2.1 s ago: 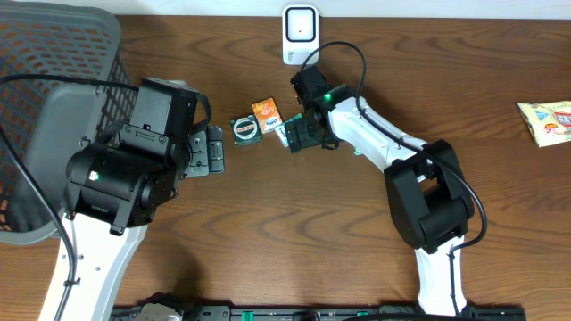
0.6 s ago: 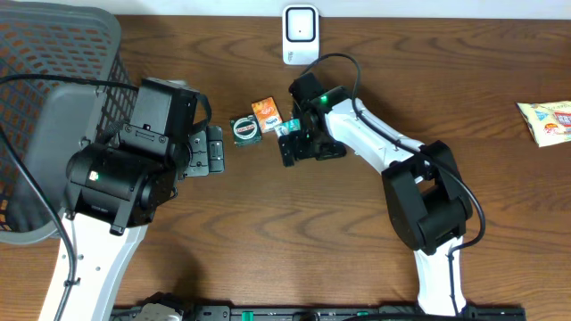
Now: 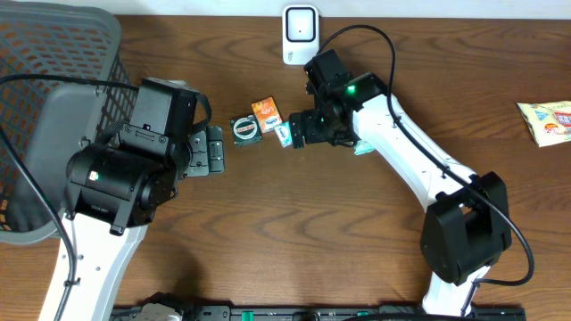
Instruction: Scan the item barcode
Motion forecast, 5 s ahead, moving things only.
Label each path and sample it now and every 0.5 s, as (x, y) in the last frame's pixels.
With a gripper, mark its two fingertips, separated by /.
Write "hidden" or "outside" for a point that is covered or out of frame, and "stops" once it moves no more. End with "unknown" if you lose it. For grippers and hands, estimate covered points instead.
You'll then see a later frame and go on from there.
robot's right gripper: (294, 138)/(336, 134) (295, 138)/(336, 134) (295, 138)/(336, 134) (294, 138)/(336, 134) (294, 138)/(335, 134) (292, 136)/(333, 132) (289, 123)/(330, 116) (322, 109)/(363, 106) (335, 130)/(369, 123) (336, 128)/(369, 116) (339, 139)/(362, 129)

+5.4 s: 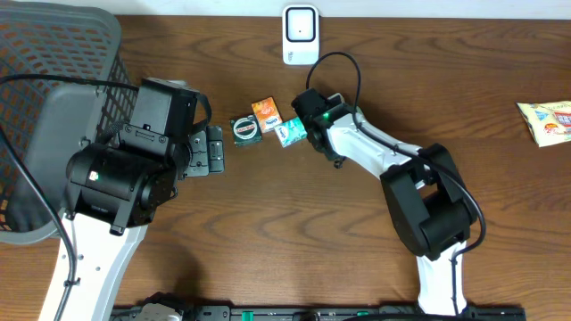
pale teal plastic packet: (354, 128) (354, 127) (342, 128) (338, 127) (346, 133) (357, 145) (358, 148) (357, 150) (347, 133) (336, 97) (337, 81)
robot's right gripper: (347, 142)/(368, 132) (357, 141)/(366, 137) (351, 141)/(351, 141) (331, 127)/(331, 127) (355, 148)/(358, 150) (376, 129)/(391, 139) (360, 136)/(381, 142) (355, 141)/(361, 143) (346, 136)/(346, 136) (336, 78)/(336, 78) (327, 71)/(327, 71)

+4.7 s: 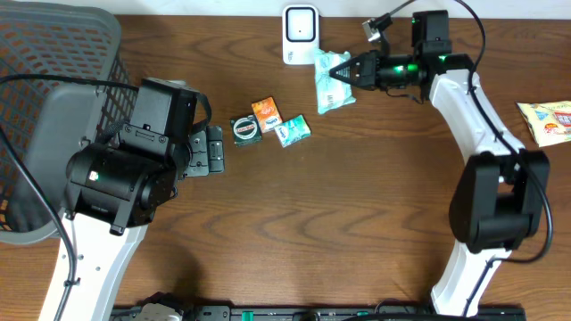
pale teal plastic packet: (333, 81) (339, 80) (340, 82) (341, 83) (334, 87) (330, 89) (332, 91) (353, 106) (375, 128) (381, 143) (355, 152)
robot's right gripper: (331, 73)/(331, 73) (339, 71)/(339, 71) (352, 72)/(352, 72) (343, 77)/(343, 77) (332, 82)/(332, 82) (330, 80)/(330, 80) (330, 80)/(330, 80) (354, 87)/(354, 87) (381, 124)/(381, 124) (378, 131)/(383, 130) (348, 144)/(349, 143)

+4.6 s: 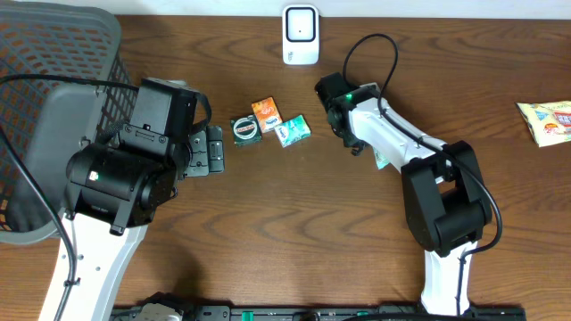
pale teal plastic packet: (382, 145) (349, 153) (352, 152) (353, 151) (352, 151) (363, 148) hidden (362, 136) stops
robot's right gripper: (376, 134)/(382, 133) (346, 142)/(346, 142) (361, 133)/(361, 133) (351, 136)/(372, 136) (346, 147)/(351, 147) (363, 142)/(363, 142) (385, 115)/(385, 115) (370, 137)/(382, 133) (327, 134)/(352, 123) (353, 136)/(378, 132) (357, 140)/(361, 139)

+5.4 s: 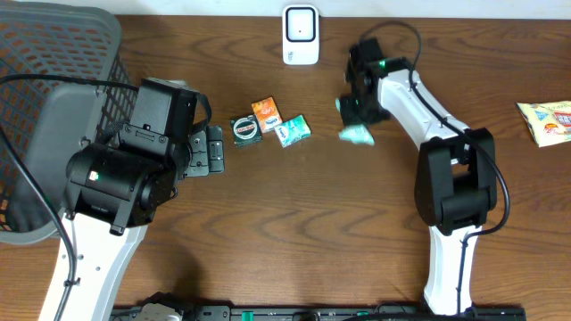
pale teal plastic packet: (355, 120) (312, 48) (295, 8) (302, 8) (392, 33) (482, 59) (500, 71) (515, 80) stops
robot's right gripper: (351, 114)/(353, 114) (300, 25)/(302, 25) (299, 1)/(301, 1) (304, 19)/(306, 19) (359, 15)/(361, 15) (499, 55)/(513, 60) (477, 70)/(512, 90) (374, 76)/(402, 88) (293, 107)/(322, 104) (285, 107)/(291, 105) (296, 123)/(296, 123)

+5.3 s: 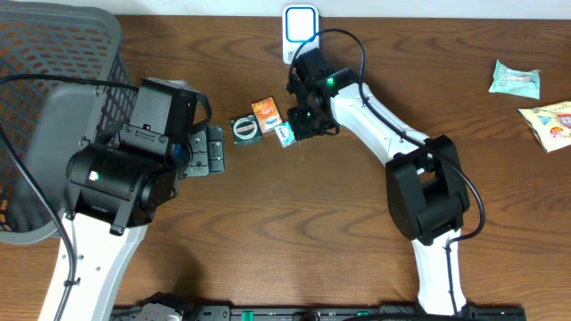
small teal tissue pack: (293, 131) (294, 142) (295, 152) (294, 160) (291, 162) (289, 162) (289, 162) (289, 162) (290, 155) (299, 121) (314, 102)
robot's right gripper: (299, 130)/(299, 130) (286, 97)/(286, 97) (296, 126)/(296, 126) (313, 159)/(316, 158) (295, 152)/(322, 145) (304, 146)/(330, 139) (288, 147)/(311, 139) (286, 160)/(305, 155) (294, 164)/(294, 164) (303, 119)/(303, 119) (317, 105)/(317, 105)

